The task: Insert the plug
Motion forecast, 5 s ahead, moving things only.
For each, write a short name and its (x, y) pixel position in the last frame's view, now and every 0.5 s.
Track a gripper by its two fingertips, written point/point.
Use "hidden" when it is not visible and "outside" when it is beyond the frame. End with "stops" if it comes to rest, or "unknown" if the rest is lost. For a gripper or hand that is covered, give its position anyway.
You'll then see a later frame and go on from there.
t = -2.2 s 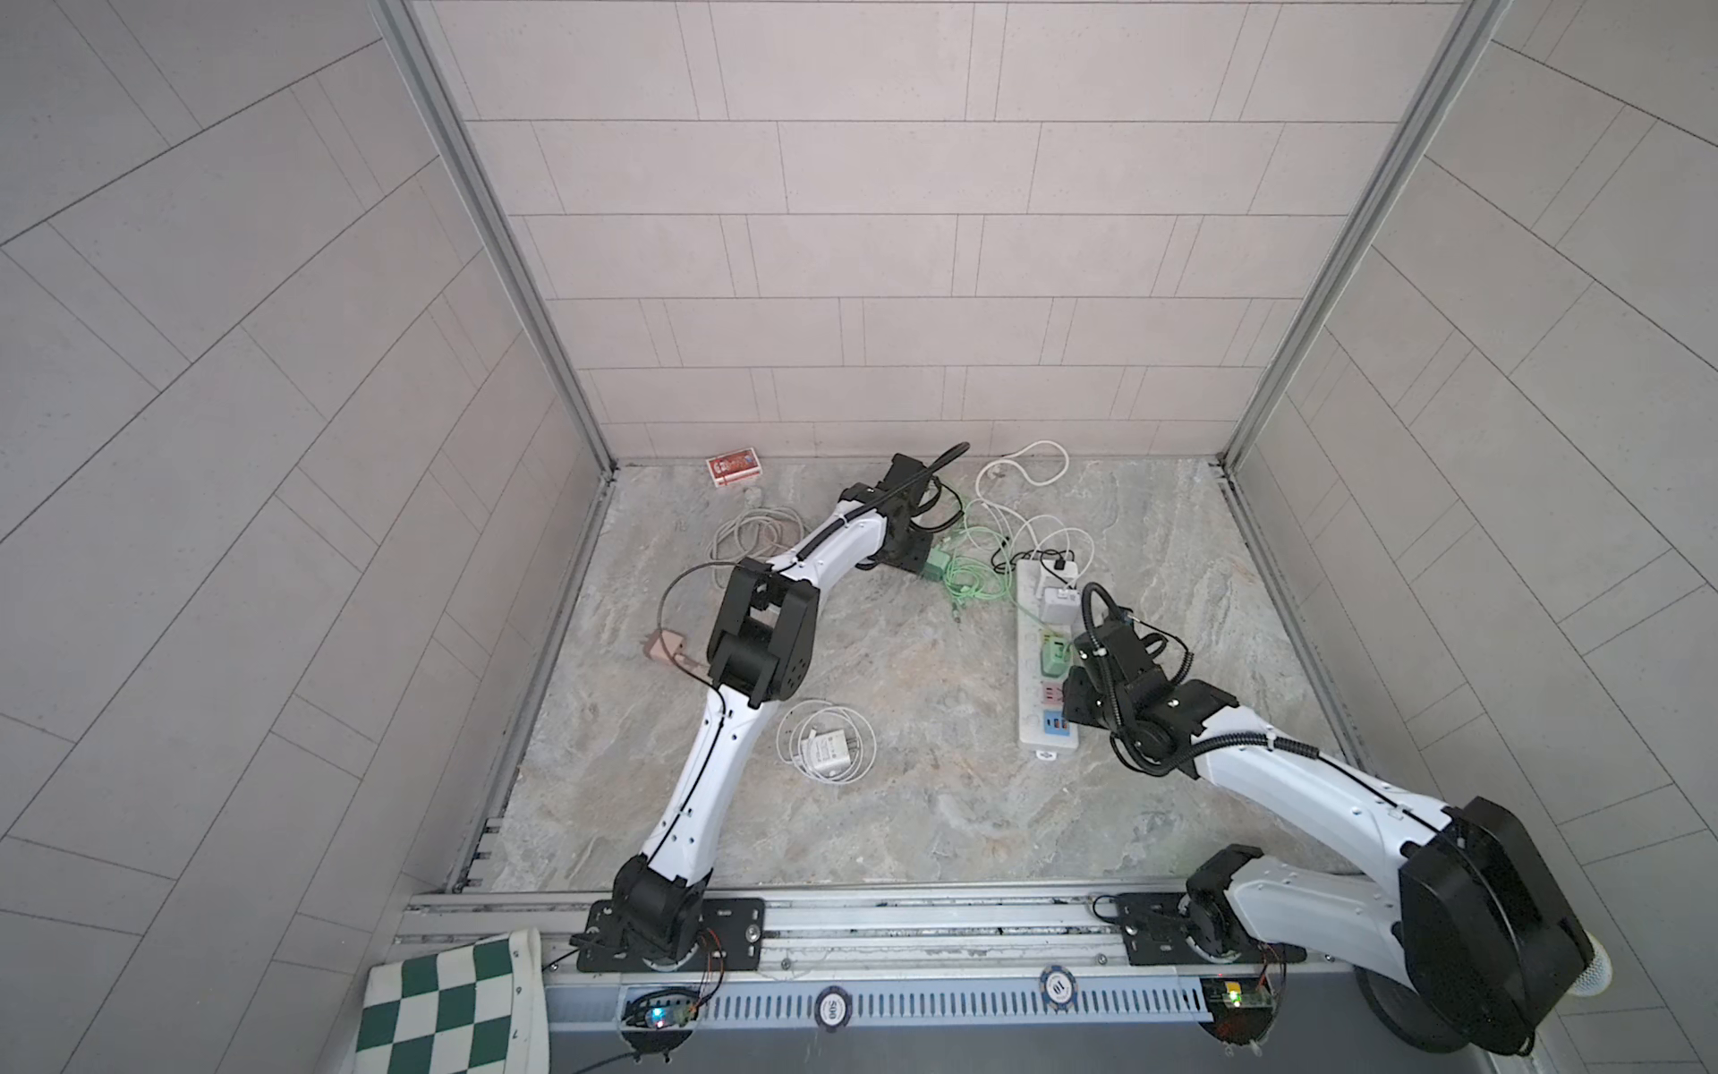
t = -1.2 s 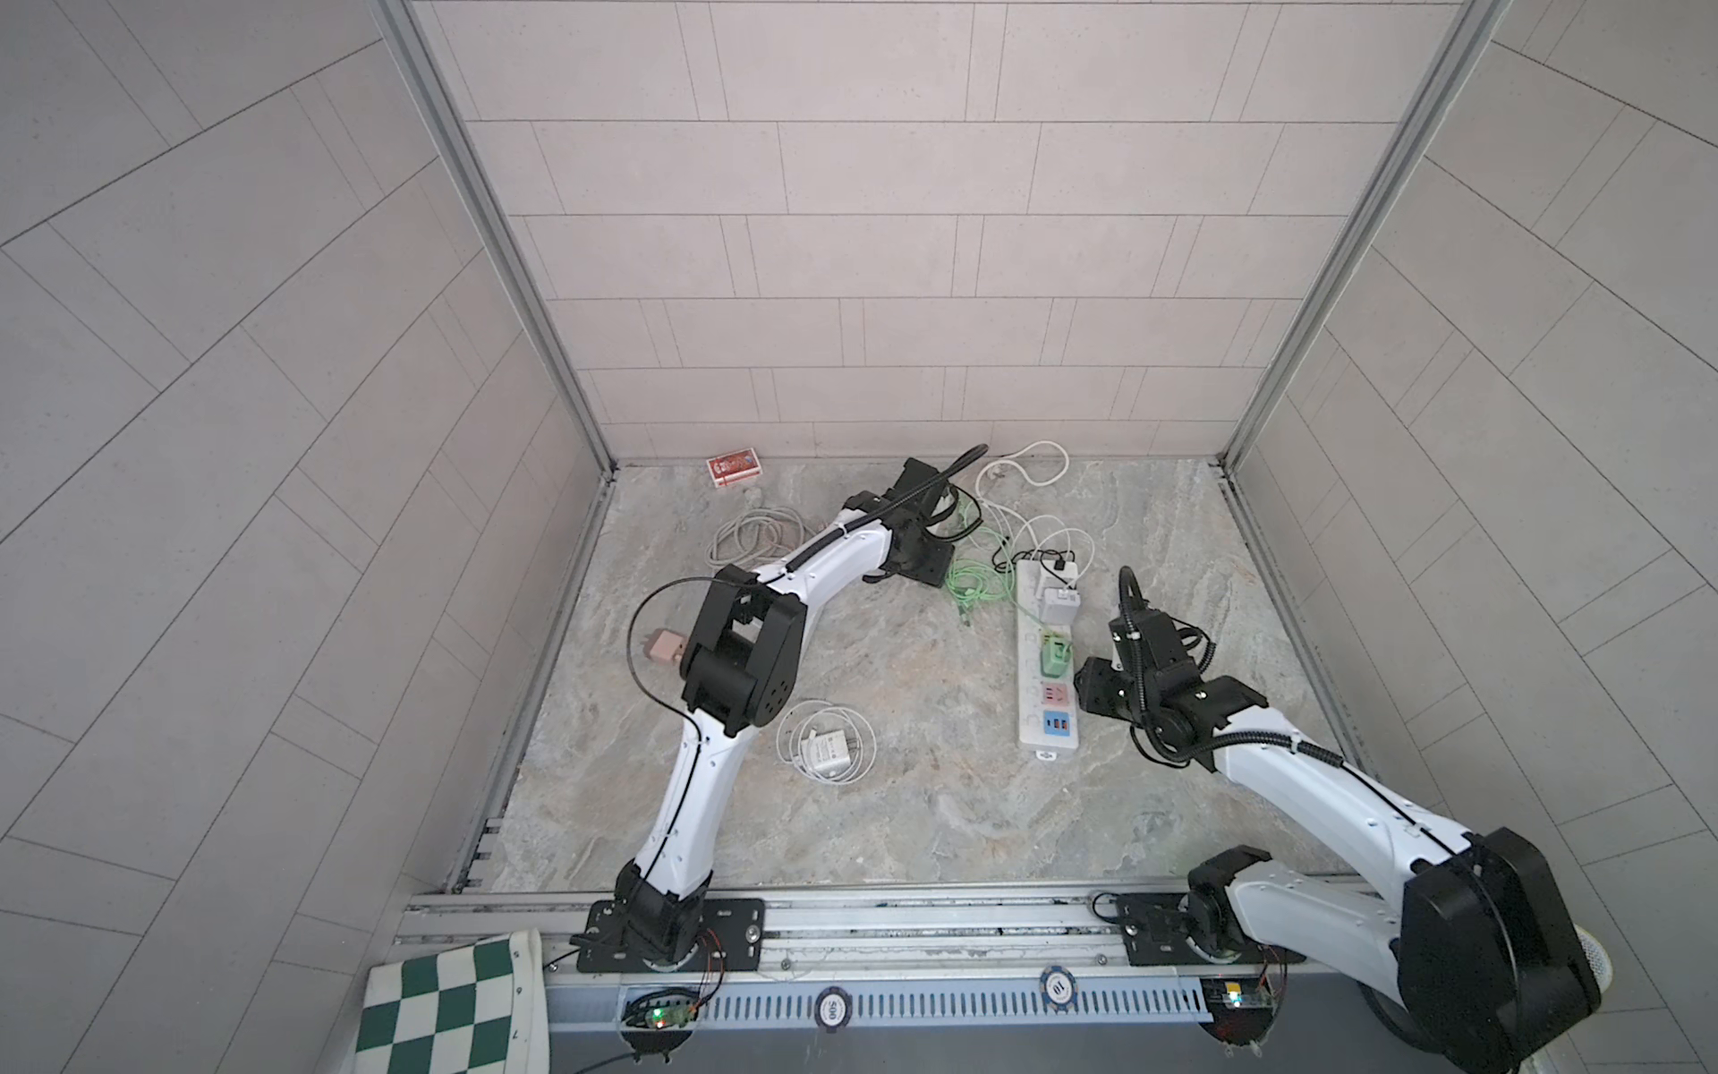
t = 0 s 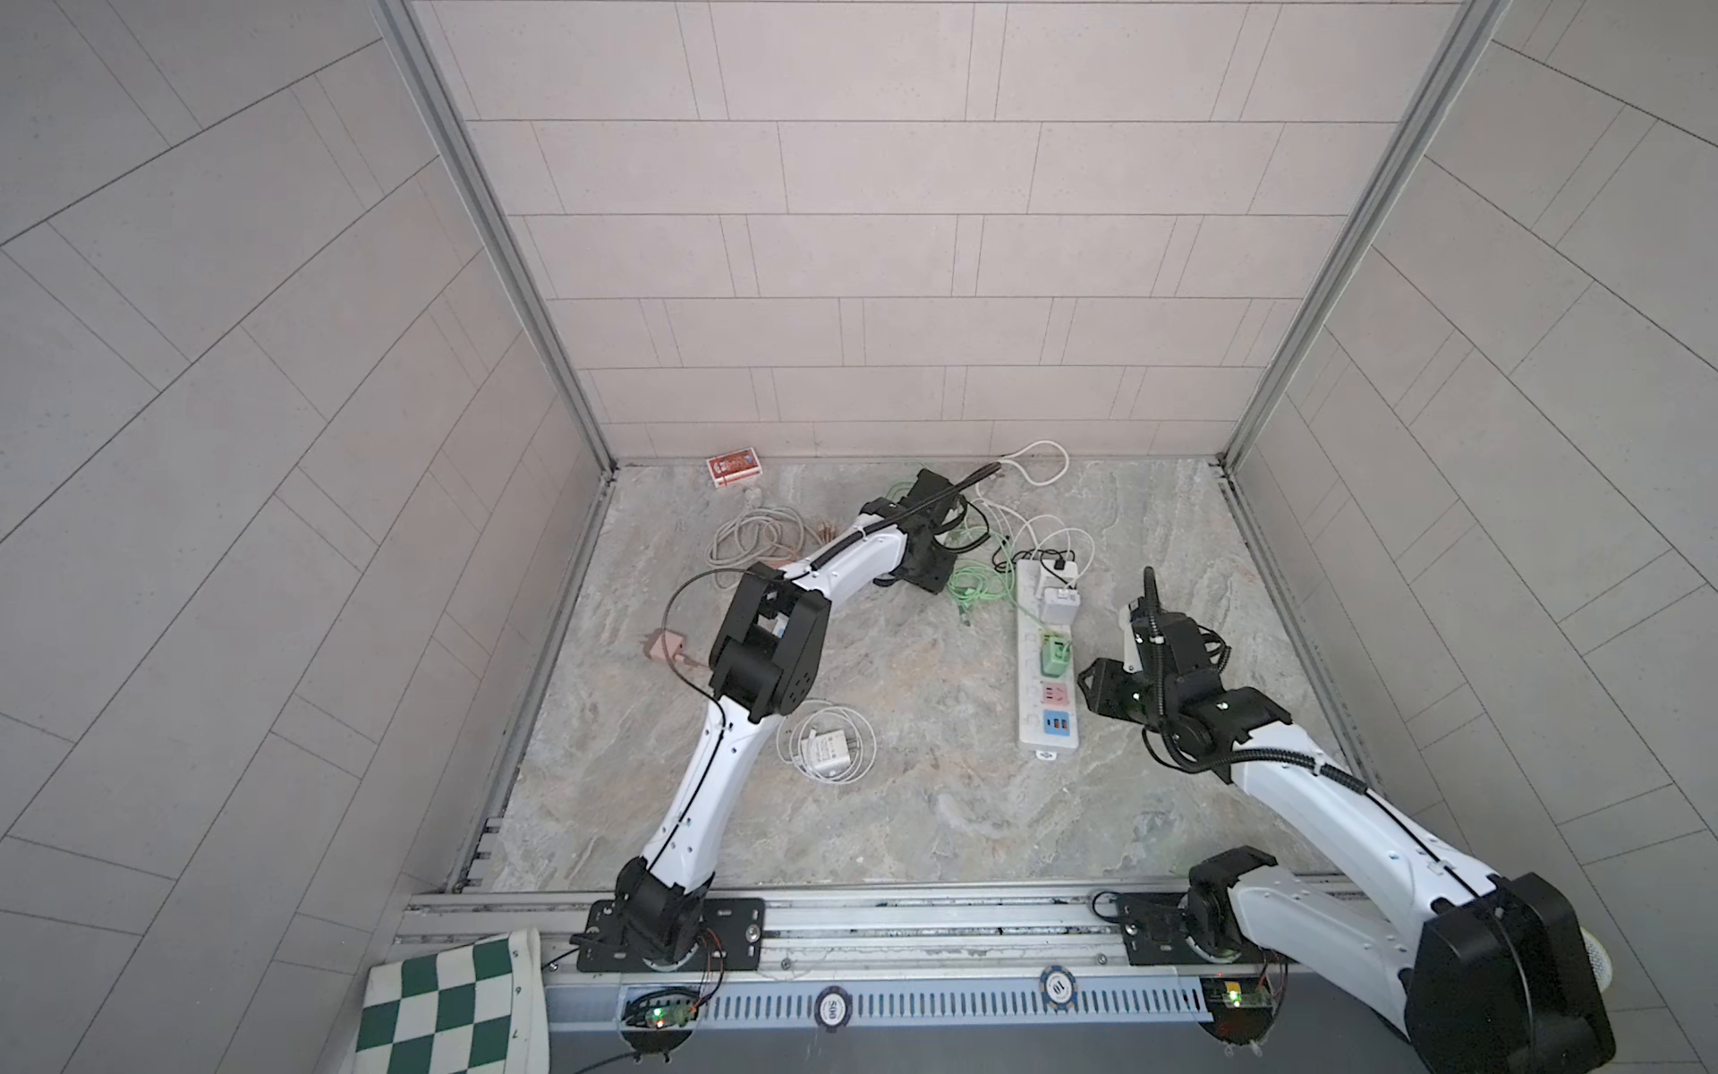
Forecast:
green plug with cable: hidden hidden (912, 617) (921, 626) (928, 631) (955, 625) (1019, 622) (1089, 641) (1080, 681) (1065, 688) (1074, 664)
left gripper: (950, 572)/(937, 593) (931, 596)/(916, 619) (916, 616)/(902, 641) (917, 624)/(914, 648) (919, 629)/(924, 652) (927, 638)/(924, 661) (940, 652)/(921, 676) (946, 659)/(930, 681) (969, 656)/(951, 678) (981, 653)/(964, 674) (993, 648)/(977, 670)
right gripper: (1082, 671)/(1084, 695) (1021, 646)/(1025, 664) (966, 625)/(971, 639) (936, 624)/(941, 639) (919, 623)/(925, 640) (946, 616)/(951, 635) (1015, 614)/(1017, 632) (1088, 630)/(1089, 649) (1078, 672)/(1080, 691) (1062, 680)/(1065, 699) (1071, 656)/(1072, 677)

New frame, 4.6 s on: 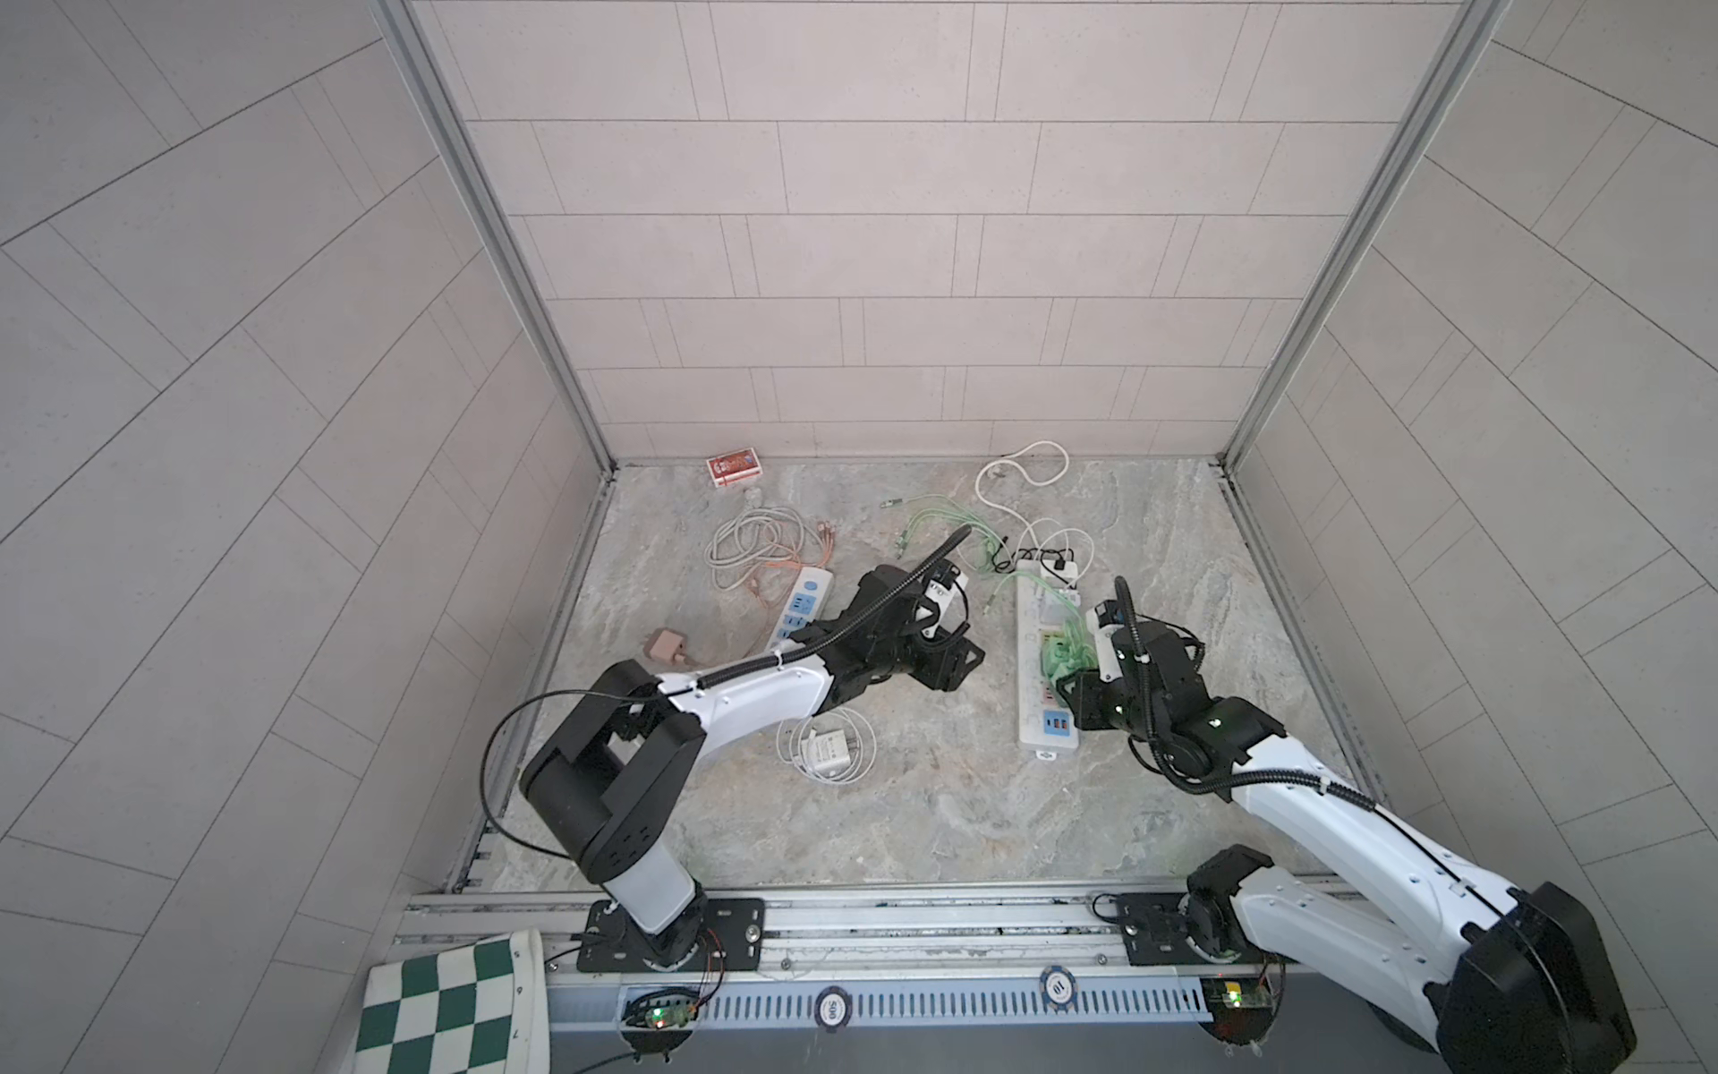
green plug with cable: (1063, 687) (1076, 658) (1072, 658) (1070, 663) (1079, 669) (1093, 674) (1099, 687) (1094, 694) (1092, 695) (1078, 690) (1069, 686)
left gripper: (983, 652)/(966, 674) (996, 647)/(980, 669) (1000, 647)/(984, 669) (1006, 647)/(990, 669) (1025, 645)/(1008, 670) (1036, 649)/(1017, 674) (1044, 632)/(1025, 656) stops
right gripper: (1060, 679)/(1063, 698) (1074, 650)/(1074, 671) (1069, 650)/(1071, 671) (1067, 655)/(1069, 677) (1076, 661)/(1077, 683) (1090, 666)/(1092, 686) (1096, 679)/(1098, 698) (1091, 686)/(1094, 705) (1090, 687)/(1092, 706) (1076, 682)/(1078, 701) (1066, 678)/(1069, 697)

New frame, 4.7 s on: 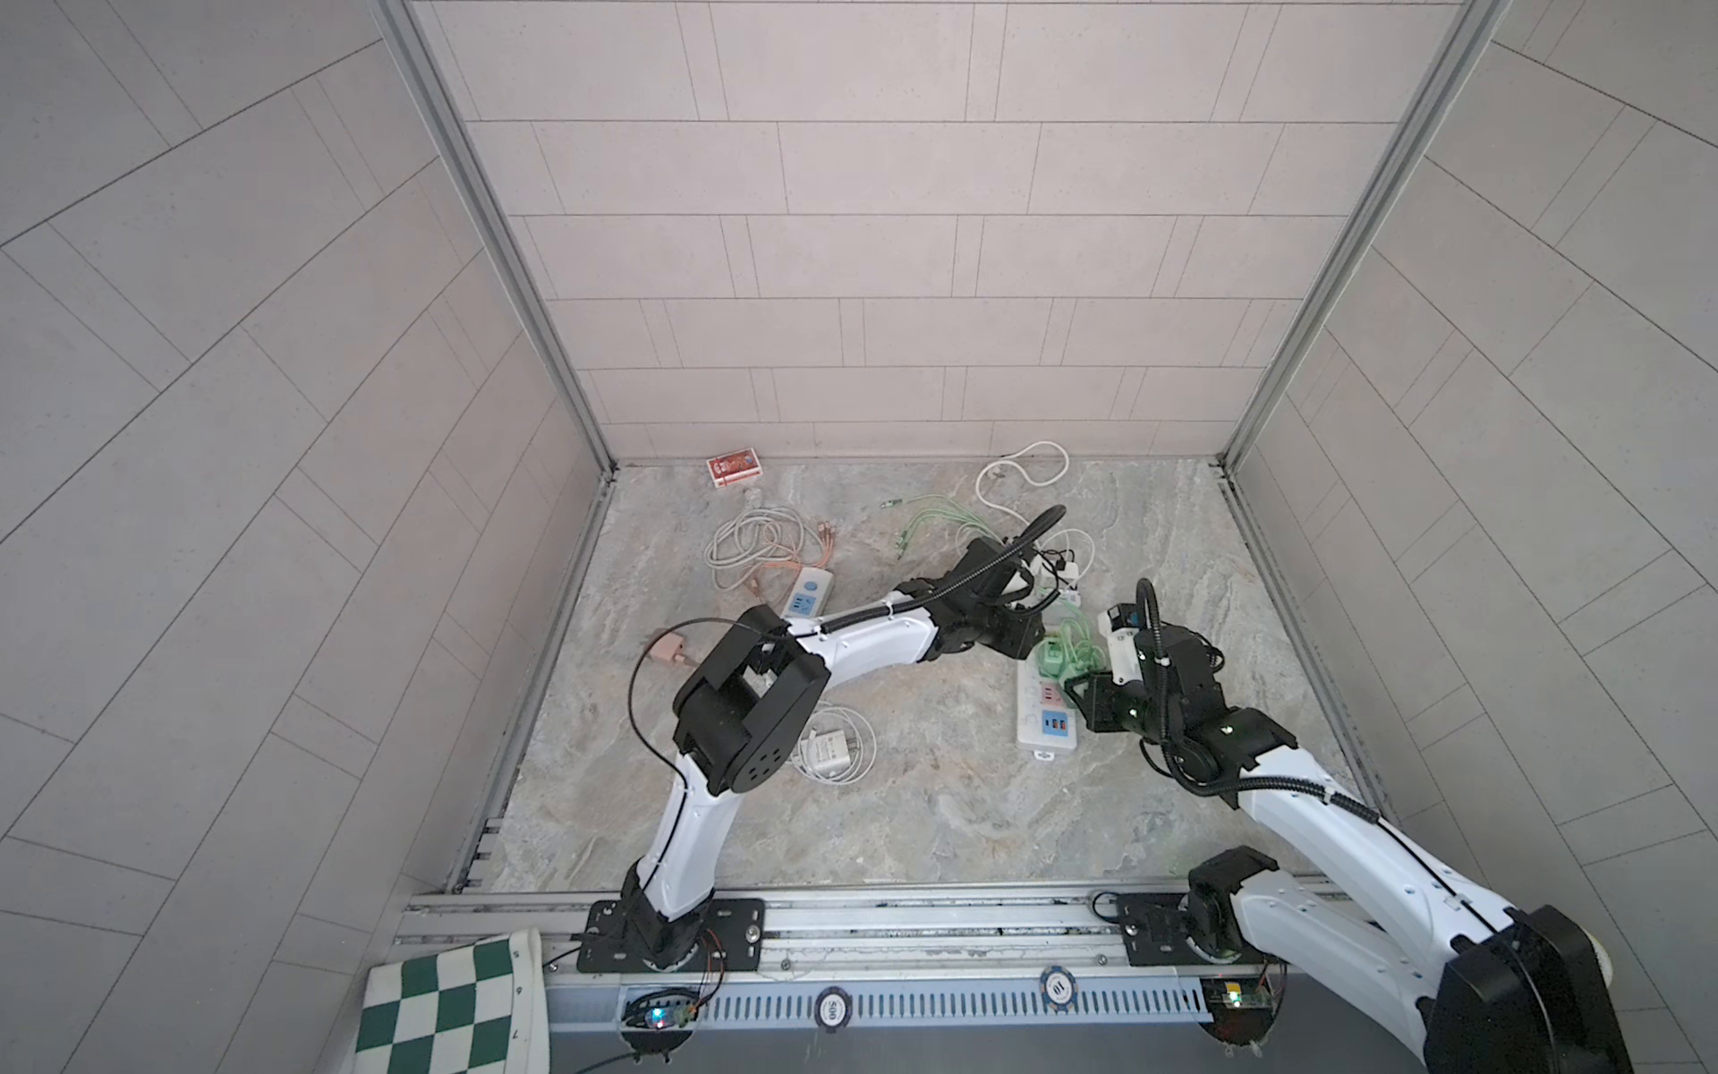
left gripper: (1044, 634)/(1025, 658) (1043, 634)/(1025, 658) (1042, 634)/(1025, 658) (1040, 636)/(1024, 660) (1031, 644)/(1015, 668) (1021, 645)/(1005, 669) (1012, 663)/(996, 687) (1033, 692)/(1015, 714) (1045, 709)/(1026, 730) (1018, 705)/(999, 729) (990, 690)/(971, 717)

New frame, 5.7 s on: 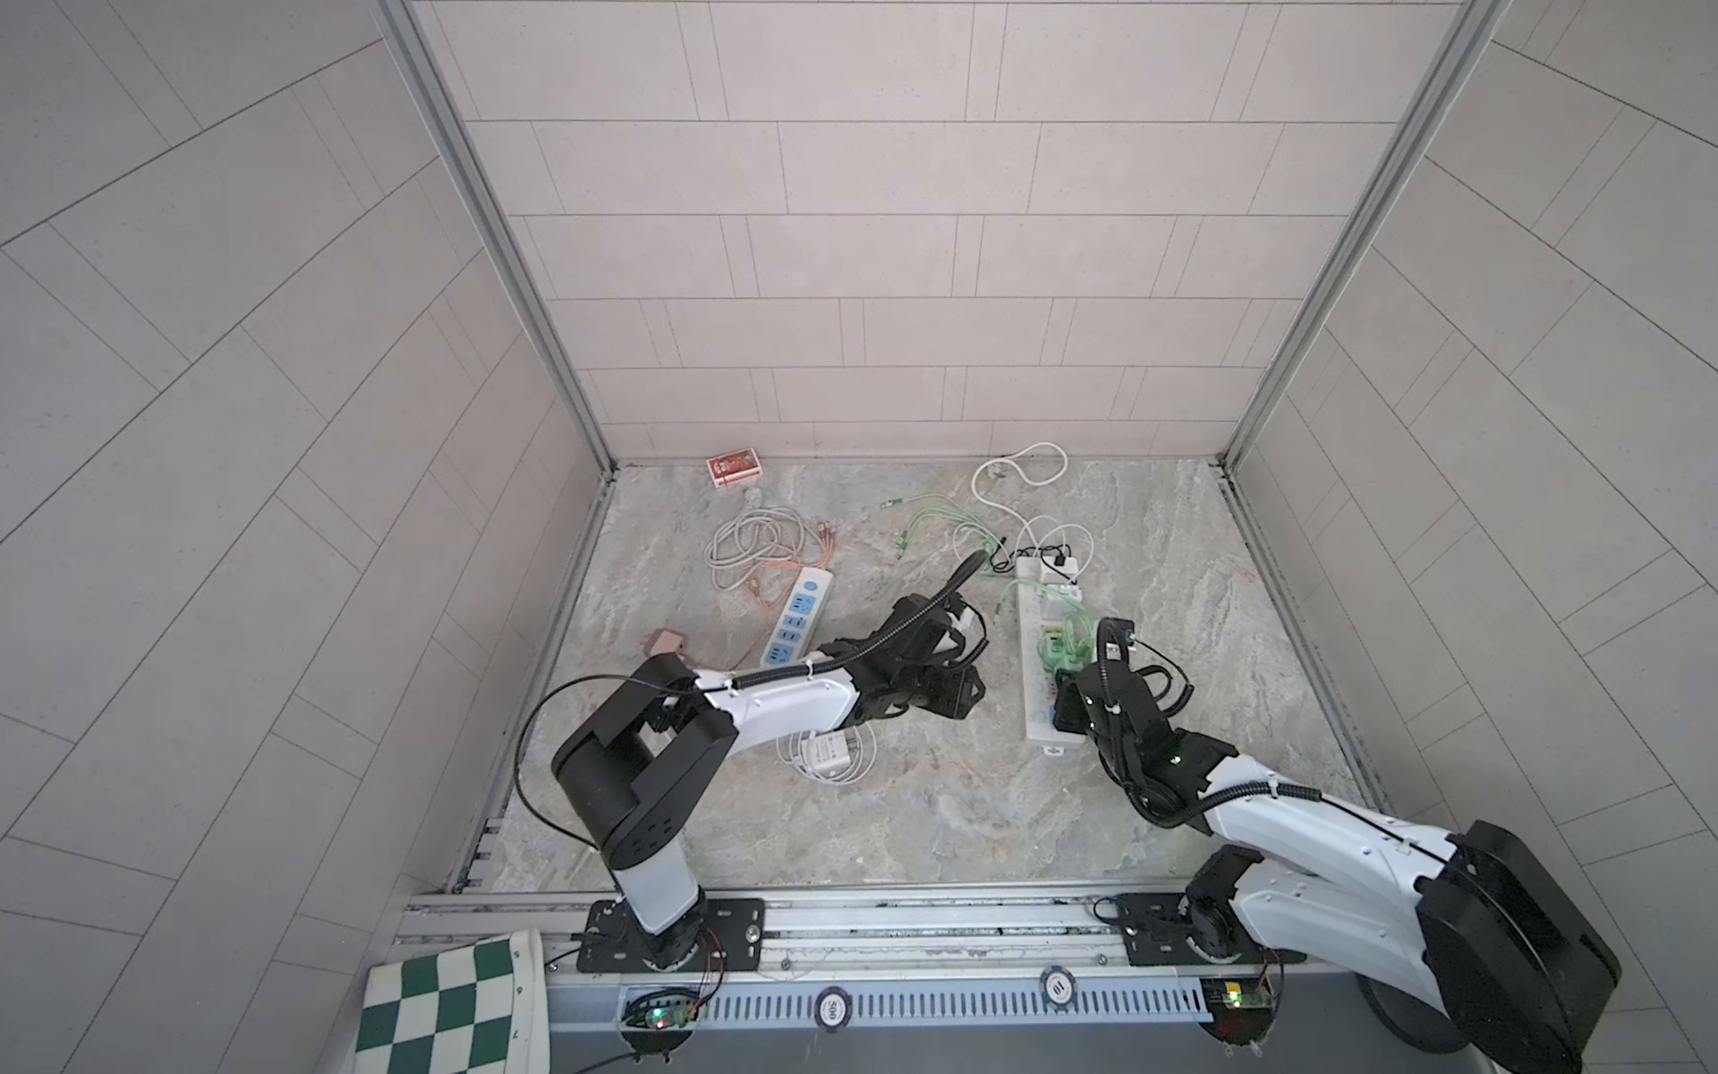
small white power strip with blue sockets: (797, 620) (797, 620) (797, 620) (797, 620) (797, 621) (795, 624) (795, 626) (795, 626) (822, 635) (858, 647) (843, 642)
left gripper: (983, 690)/(964, 717) (983, 690)/(964, 717) (983, 690)/(964, 717) (972, 680)/(953, 708) (929, 651)/(908, 677) (862, 613)/(835, 630) (821, 589)/(792, 598) (829, 595)/(798, 602) (863, 630)/(829, 632) (882, 674)/(856, 682) (846, 709)/(840, 744)
right gripper: (1060, 671)/(1058, 695) (1063, 671)/(1060, 695) (1056, 668)/(1050, 692) (1024, 656)/(1014, 678) (992, 645)/(979, 665) (1014, 653)/(1003, 677) (1032, 658)/(1023, 686) (1045, 665)/(1037, 692) (1054, 678)/(1046, 699) (1048, 678)/(1040, 699) (1039, 674)/(1031, 695)

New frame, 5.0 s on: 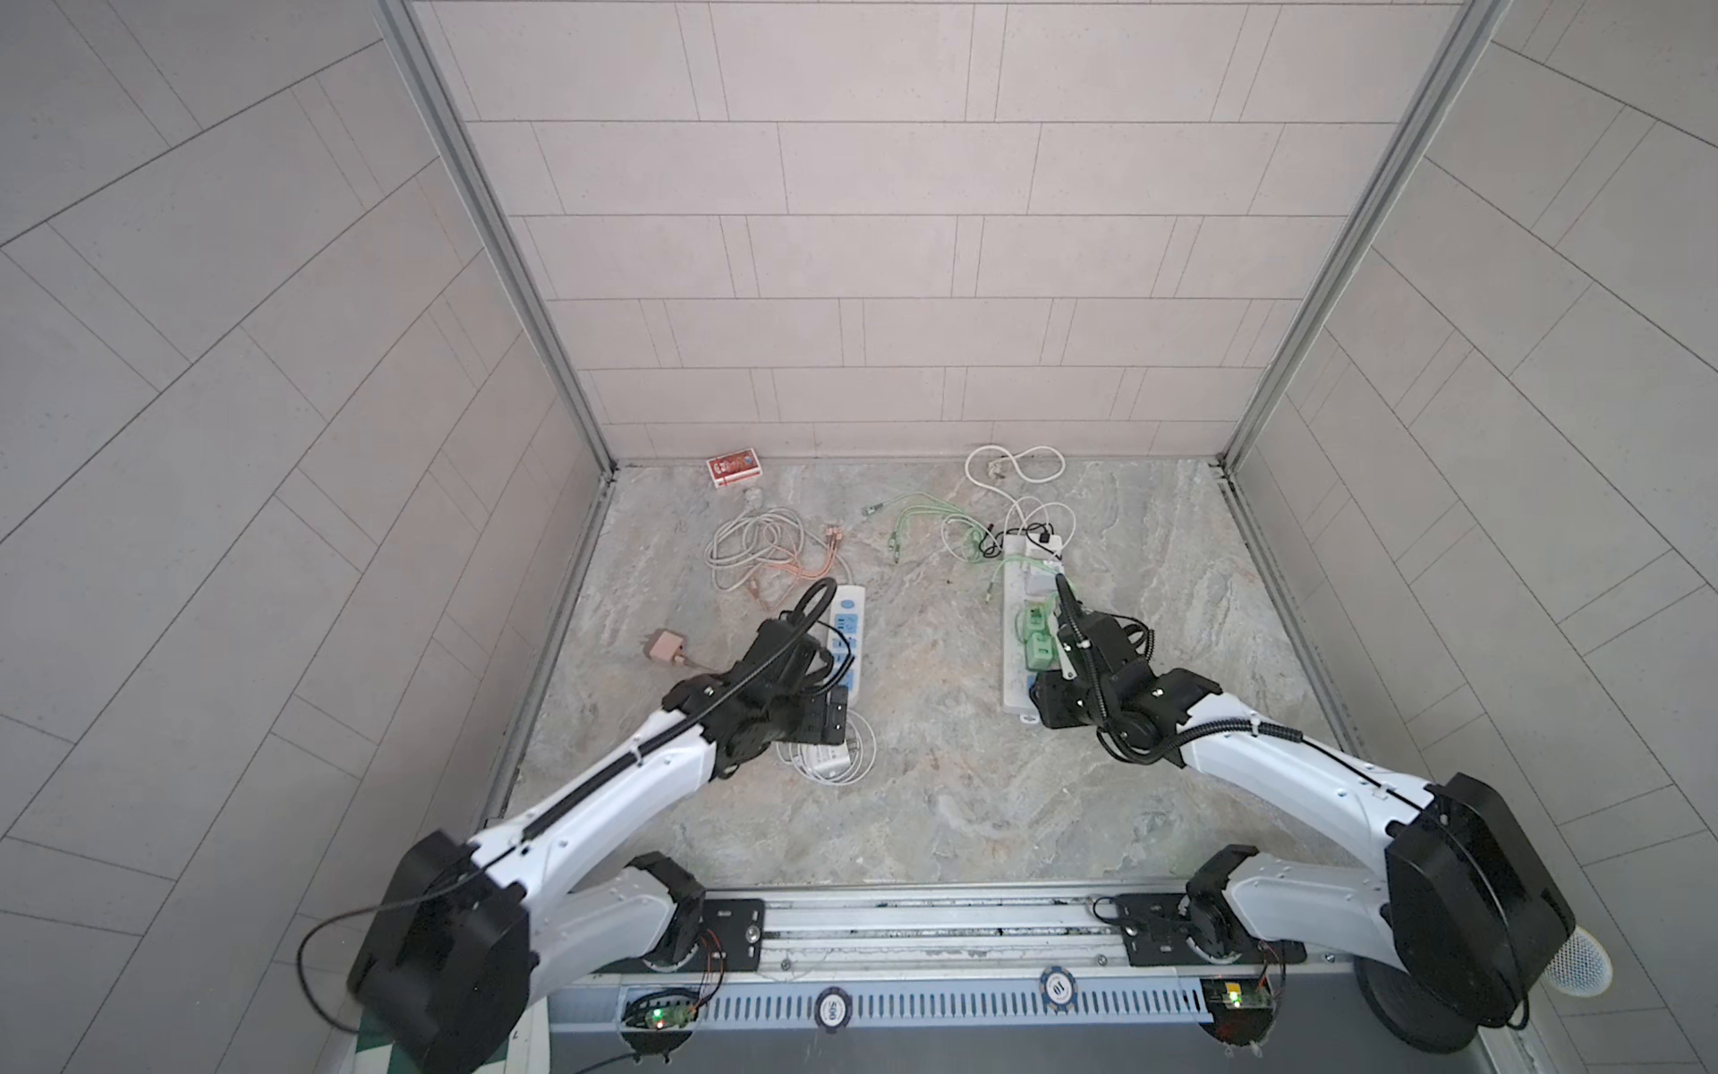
white charger with coiled cable: (827, 746) (827, 746) (827, 746) hidden (821, 746) (825, 745) (841, 732) (882, 701) (912, 676) (930, 665) (933, 666)
left gripper: (846, 709)/(840, 744) (851, 744)/(846, 779) (859, 752)/(851, 787) (850, 743)/(842, 778) (845, 743)/(835, 778) (846, 739)/(834, 774) (866, 715)/(846, 754) (898, 685)/(895, 731) (913, 666)/(922, 715) (921, 655)/(935, 707) (921, 655)/(937, 710)
right gripper: (1039, 674)/(1031, 695) (1015, 677)/(1007, 701) (999, 674)/(991, 698) (964, 690)/(957, 714) (967, 691)/(959, 717) (978, 685)/(970, 712) (991, 677)/(981, 701) (998, 652)/(992, 667) (973, 634)/(971, 648) (945, 635)/(946, 648) (934, 648)/(940, 663)

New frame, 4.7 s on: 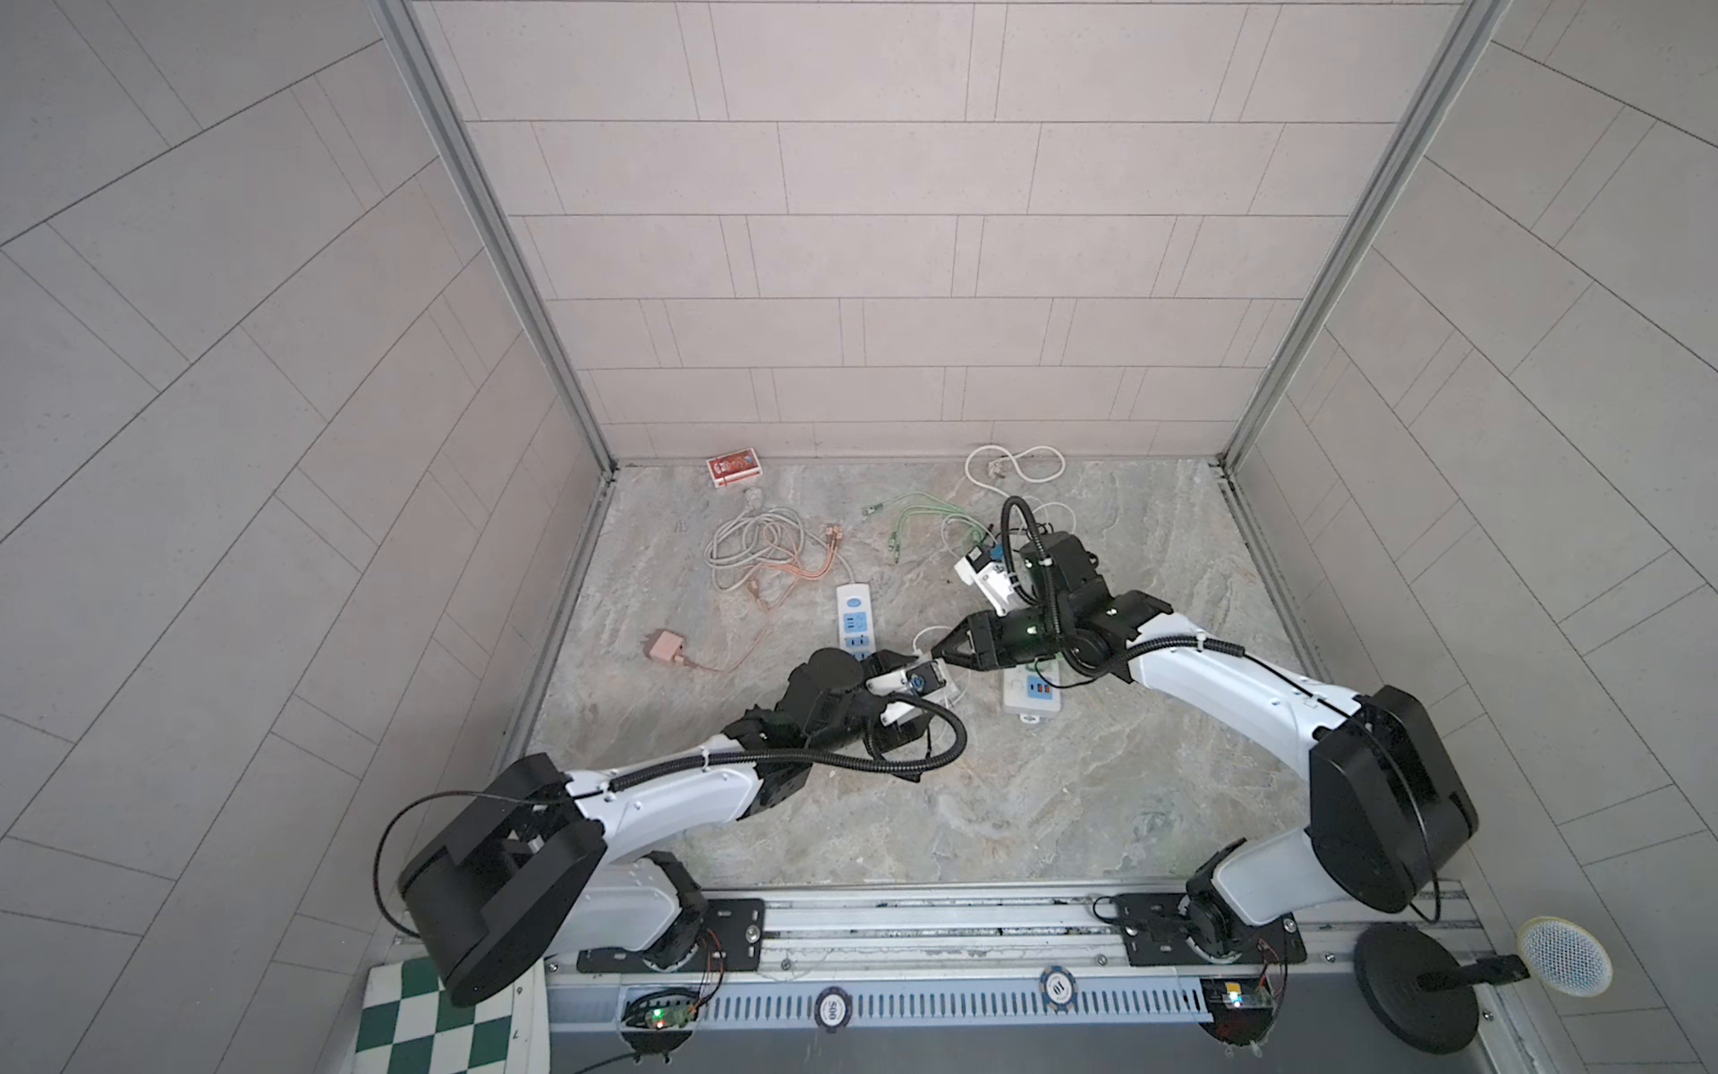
white charger with coiled cable: (931, 666) (934, 666) (934, 669) (935, 665) (941, 648) (953, 625) (958, 612) (954, 607) (957, 607) (958, 613) (958, 622)
left gripper: (921, 655)/(937, 709) (921, 655)/(937, 712) (921, 658)/(937, 712) (918, 652)/(938, 709) (907, 626)/(946, 698) (922, 597)/(965, 661) (935, 595)/(973, 659) (948, 590)/(974, 641) (950, 590)/(974, 634) (946, 595)/(968, 649) (947, 603)/(968, 663)
right gripper: (934, 644)/(937, 658) (934, 650)/(942, 666) (931, 655)/(942, 669) (933, 652)/(943, 666) (941, 634)/(947, 652) (951, 607)/(958, 626) (957, 591)/(963, 612) (958, 586)/(964, 607) (963, 590)/(968, 611) (968, 599)/(973, 619) (980, 612)/(983, 627)

